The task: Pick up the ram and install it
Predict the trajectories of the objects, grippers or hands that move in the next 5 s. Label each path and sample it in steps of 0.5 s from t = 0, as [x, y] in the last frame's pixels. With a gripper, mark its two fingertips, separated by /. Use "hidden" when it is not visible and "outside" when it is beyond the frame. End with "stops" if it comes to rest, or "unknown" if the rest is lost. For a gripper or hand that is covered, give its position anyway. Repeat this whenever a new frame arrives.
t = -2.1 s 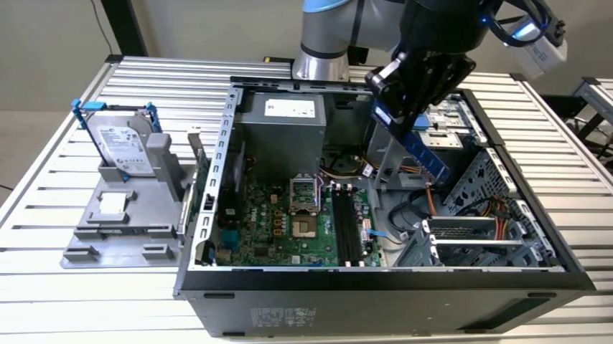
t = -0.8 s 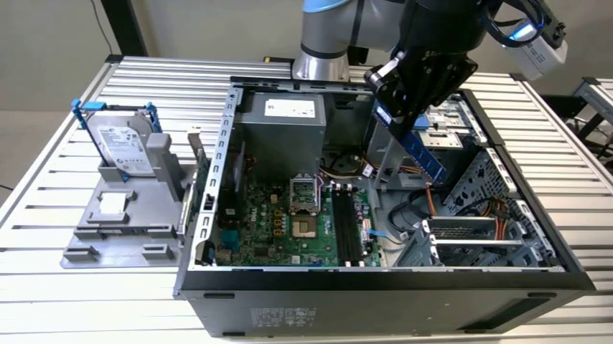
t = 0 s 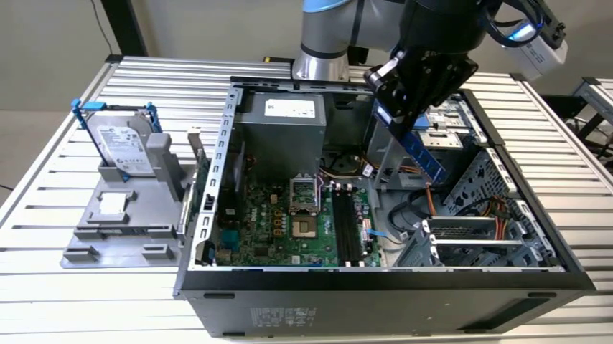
blue RAM stick: [410, 143] [409, 144] [409, 145] [408, 146] [407, 147] [407, 148] [406, 149] [405, 150] stops

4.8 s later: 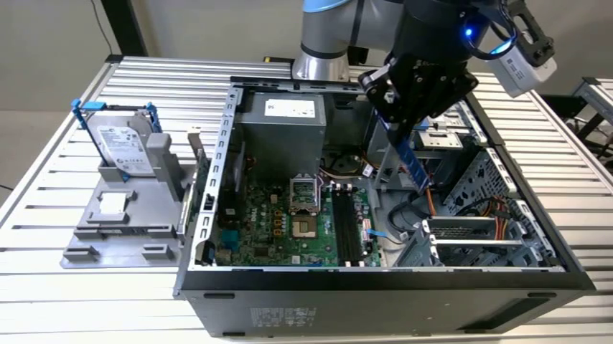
blue RAM stick: [403, 154] [403, 155] [403, 156] [402, 158] [401, 159] [400, 161] [399, 163] [398, 166] stops
gripper: [396, 141]/[396, 141] [396, 142]/[396, 142] [395, 144]/[395, 144] [395, 145]/[395, 145] [394, 146]/[394, 146] [394, 148]/[394, 148] [392, 150]/[392, 150] stops

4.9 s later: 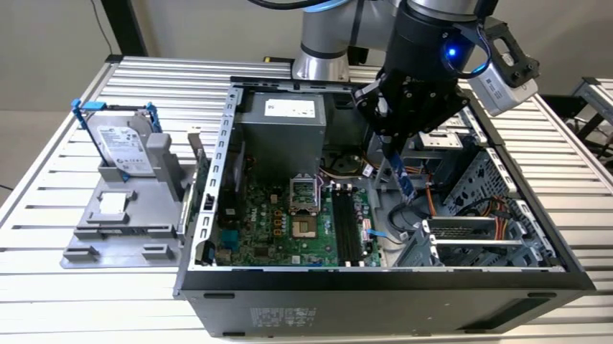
blue RAM stick: [397, 168] [397, 168] [395, 170] [391, 172] [387, 173] [383, 175] [380, 177] [377, 179] [376, 180] [375, 183] [373, 187]
gripper: [390, 154]/[390, 154] [390, 154]/[390, 154] [389, 155]/[389, 155] [385, 157]/[385, 157] [381, 158]/[381, 158] [377, 157]/[377, 157] [375, 159]/[375, 159] [373, 161]/[373, 161] [372, 162]/[372, 162] [370, 165]/[370, 165] [369, 169]/[369, 169]

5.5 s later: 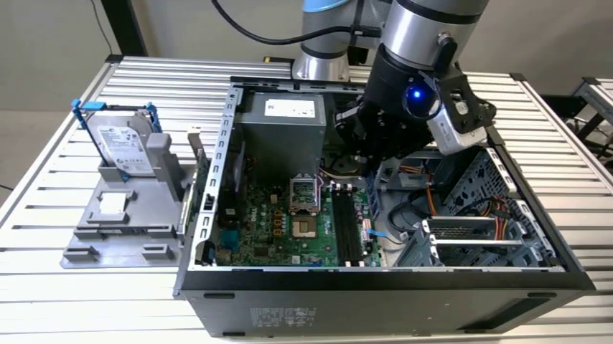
blue RAM stick: [372, 190] [370, 193] [366, 196] [360, 198] [357, 199] [357, 201] [358, 204] [359, 207] [361, 210] [362, 215] [362, 218]
gripper: [367, 173]/[367, 173] [366, 177]/[366, 177] [363, 180]/[363, 180] [354, 183]/[354, 183] [355, 181]/[355, 181] [355, 183]/[355, 183] [355, 187]/[355, 187] [357, 189]/[357, 189] [359, 192]/[359, 192] [361, 196]/[361, 196] [360, 199]/[360, 199]

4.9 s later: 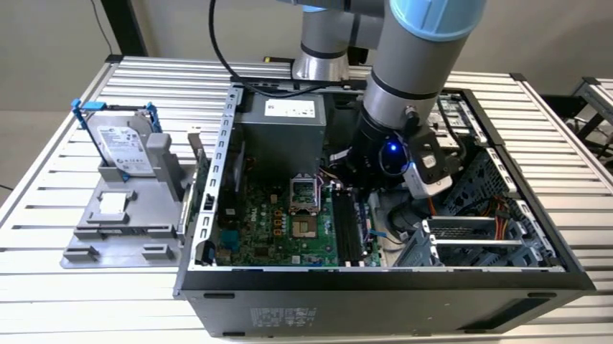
gripper: [360, 198]/[360, 198] [360, 202]/[360, 202] [360, 205]/[360, 205] [358, 207]/[358, 207] stops

